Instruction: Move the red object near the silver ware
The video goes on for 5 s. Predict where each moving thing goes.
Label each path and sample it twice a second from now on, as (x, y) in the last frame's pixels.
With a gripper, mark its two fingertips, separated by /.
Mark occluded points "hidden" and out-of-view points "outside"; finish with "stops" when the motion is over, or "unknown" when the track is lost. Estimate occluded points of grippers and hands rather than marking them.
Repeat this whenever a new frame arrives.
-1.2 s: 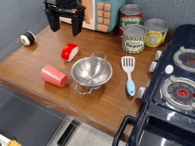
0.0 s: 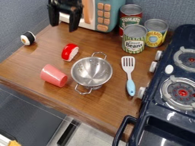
red and white toy sushi: (70, 52) (70, 52) (70, 52) (70, 52) (70, 52) (70, 52) (68, 52) (70, 50) (71, 50) (70, 53) (71, 57)
black robot gripper: (55, 26)/(72, 31) (59, 35)/(76, 41) (61, 41)/(77, 47) (58, 43)/(75, 49) (56, 46)/(73, 51) (56, 48)/(73, 53) (59, 49)/(69, 51) (60, 49)/(68, 48) (60, 50)/(67, 47) (58, 54)/(65, 49) (57, 55)/(66, 48)

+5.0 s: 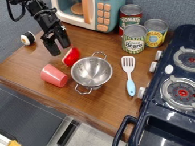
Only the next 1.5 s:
red and white toy sushi: (71, 57) (77, 59) stops
black robot gripper: (57, 55)/(66, 48) (57, 53)/(67, 47) (57, 42)/(69, 40) (56, 31)/(72, 34)

